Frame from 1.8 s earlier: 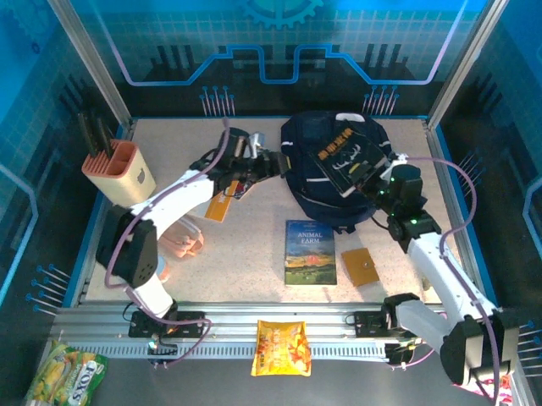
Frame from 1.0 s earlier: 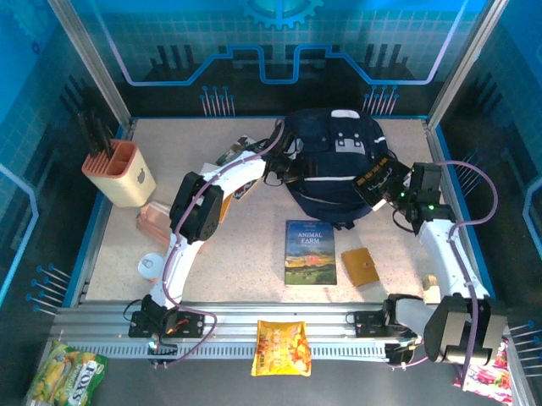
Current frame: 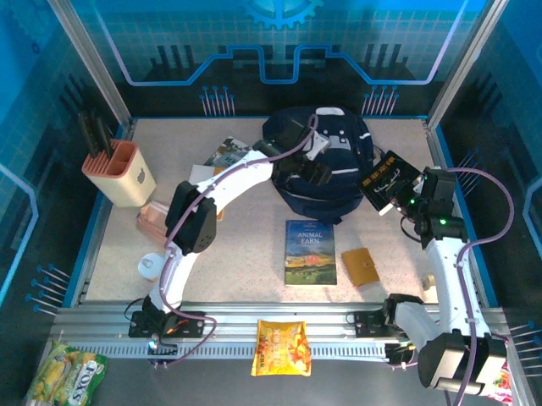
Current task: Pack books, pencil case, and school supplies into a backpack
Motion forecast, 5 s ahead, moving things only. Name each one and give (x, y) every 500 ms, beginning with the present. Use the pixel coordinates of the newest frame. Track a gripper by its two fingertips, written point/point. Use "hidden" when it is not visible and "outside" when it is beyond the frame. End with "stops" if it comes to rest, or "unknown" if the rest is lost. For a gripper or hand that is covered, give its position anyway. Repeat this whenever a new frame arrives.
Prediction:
black book with yellow title: (390, 182) (390, 191) (392, 192) (398, 192) (387, 183) (361, 171) hidden hidden hidden hidden hidden
left gripper: (329, 175)/(324, 182) (333, 191)/(326, 197) (328, 188)/(325, 191) (328, 172)/(326, 176) (330, 158)/(328, 161) (331, 150)/(329, 154) (331, 148)/(328, 152) (330, 147)/(328, 151) (331, 148)/(328, 152) (331, 165)/(327, 171) (297, 203)/(294, 211)
right gripper: (393, 190)/(394, 195) (390, 199)/(391, 204) (392, 200)/(393, 205) (398, 200)/(399, 205) (392, 194)/(393, 199) (367, 179)/(368, 184) (345, 170)/(346, 175) (332, 166)/(334, 172) (345, 178)/(346, 188) (360, 189)/(360, 200) (321, 207)/(323, 217)

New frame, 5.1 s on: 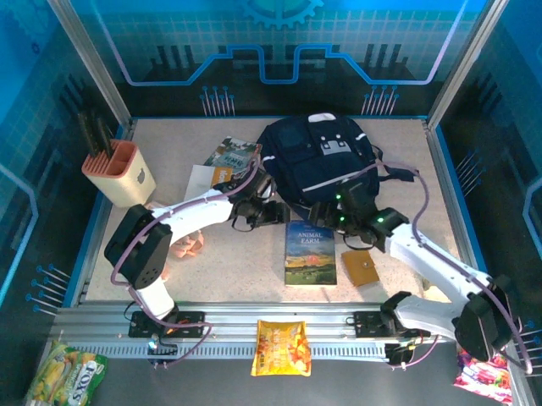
Animal Farm book: (310, 252) (310, 252) (283, 248) (272, 247) (269, 241) (266, 234) (264, 220) (262, 180) (270, 164) (271, 163) (284, 166)
left gripper: (289, 211)/(286, 219) (288, 227)/(272, 239) (274, 227)/(257, 241) (263, 230)/(246, 245) (261, 226)/(249, 238) (258, 221)/(252, 230) (255, 210)/(253, 216) (249, 175)/(248, 181) (255, 162)/(254, 167) (257, 161)/(255, 166) (259, 161)/(254, 172)
right gripper: (311, 211)/(313, 222) (301, 241)/(303, 248) (278, 237)/(280, 244) (269, 234)/(272, 241) (274, 231)/(277, 239) (279, 228)/(282, 236) (286, 220)/(290, 230) (297, 188)/(307, 210) (292, 175)/(295, 199) (291, 179)/(290, 196) (304, 183)/(304, 191)

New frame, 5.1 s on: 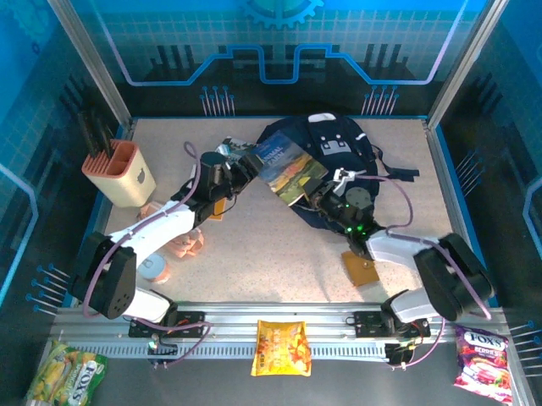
Animal Farm book: (287, 167) (352, 169) (390, 190) (398, 200) (403, 197) (394, 194) (382, 192) (372, 190) hidden hidden hidden
left gripper: (260, 161)/(254, 173) (305, 169)/(302, 178) (342, 183)/(335, 191) (348, 196)/(341, 203) (342, 200)/(338, 204) (341, 192)/(338, 196) (342, 182)/(338, 185) (342, 172)/(338, 175) (340, 164)/(337, 167) (338, 156)/(335, 159) (337, 155)/(335, 158)
right gripper: (307, 184)/(307, 189) (362, 189)/(363, 195) (393, 206)/(393, 212) (399, 213)/(399, 219) (403, 210)/(403, 216) (397, 207)/(397, 213) (389, 204)/(389, 210) (379, 200)/(379, 206) (360, 191)/(361, 197) (341, 182)/(342, 189) (349, 177)/(348, 189)

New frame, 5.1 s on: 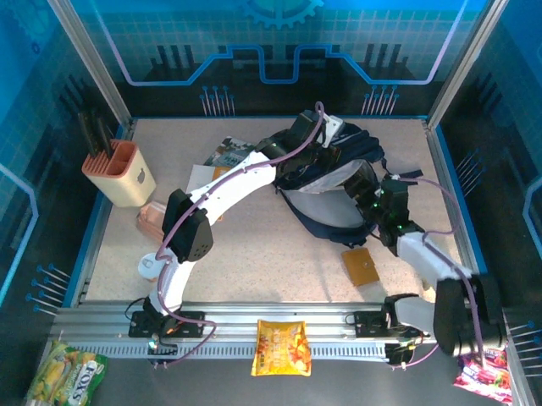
white and orange notebook: (207, 193) (207, 193) (207, 193) (207, 193) (208, 193) (229, 208) (248, 226) (248, 227) (248, 227) (249, 228) (252, 230)
left gripper: (337, 155)/(335, 158) (343, 167)/(340, 174) (298, 175)/(296, 184) (253, 186)/(241, 197) (248, 195)/(216, 213) (266, 209)/(235, 228) (268, 214)/(240, 234) (243, 202)/(221, 221) (238, 211)/(218, 228) (238, 219)/(222, 234) (239, 224)/(224, 240)
right gripper: (351, 176)/(349, 189) (372, 207)/(371, 218) (357, 201)/(357, 212) (340, 197)/(341, 208) (333, 194)/(334, 205) (328, 193)/(329, 204) (306, 193)/(308, 204) (270, 203)/(272, 213) (244, 220)/(246, 227) (250, 222)/(252, 229) (253, 220)/(255, 227)

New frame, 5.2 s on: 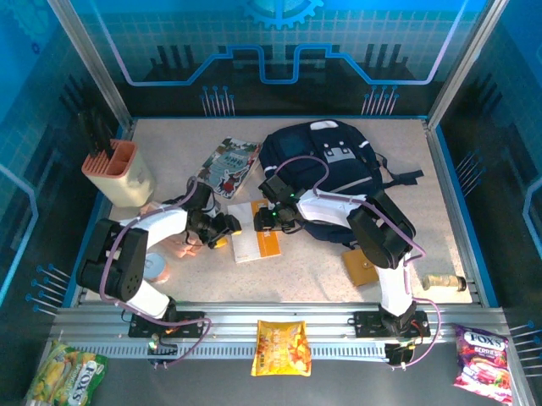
white and orange notebook: (253, 231) (254, 230) (255, 230) (255, 228) (254, 225) (247, 199) (242, 174) (255, 153) (260, 148) (269, 148) (301, 149)
left gripper: (240, 227)/(225, 243) (240, 226)/(229, 239) (240, 225)/(232, 236) (241, 223)/(236, 231) (242, 220)/(239, 226) (236, 197)/(234, 203) (231, 175)/(230, 180) (244, 159)/(242, 164) (248, 156)/(246, 162) (254, 157)/(252, 163) (276, 162)/(273, 170)
right gripper: (254, 219)/(257, 226) (255, 219)/(257, 225) (256, 218)/(258, 225) (257, 218)/(260, 225) (259, 216)/(262, 223) (275, 199)/(282, 211) (290, 183)/(301, 200) (285, 172)/(297, 199) (279, 165)/(285, 187) (284, 163)/(288, 177) (314, 165)/(317, 175)

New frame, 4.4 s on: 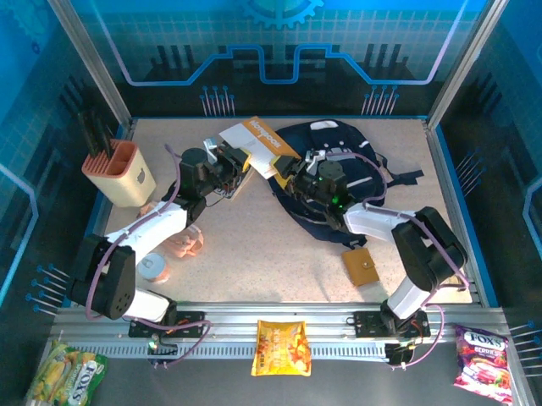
white and orange notebook: (260, 148) (293, 148) (325, 149) (378, 170) (393, 183) (399, 189) (412, 194) (395, 190) (370, 183) (346, 176) (344, 172)
left gripper: (248, 156)/(246, 162) (270, 161)/(267, 168) (292, 166)/(288, 175) (338, 197)/(332, 206) (347, 208)/(339, 216) (344, 209)/(340, 212) (344, 192)/(340, 196) (342, 181)/(338, 186) (339, 172)/(336, 177) (337, 163)/(334, 167) (336, 164)/(333, 168)
right gripper: (276, 162)/(280, 178) (306, 164)/(309, 175) (336, 166)/(338, 173) (380, 184)/(381, 189) (393, 195)/(393, 201) (396, 200)/(396, 206) (403, 207)/(403, 213) (387, 203)/(388, 209) (366, 195)/(367, 201) (346, 187)/(346, 193) (358, 190)/(359, 199)

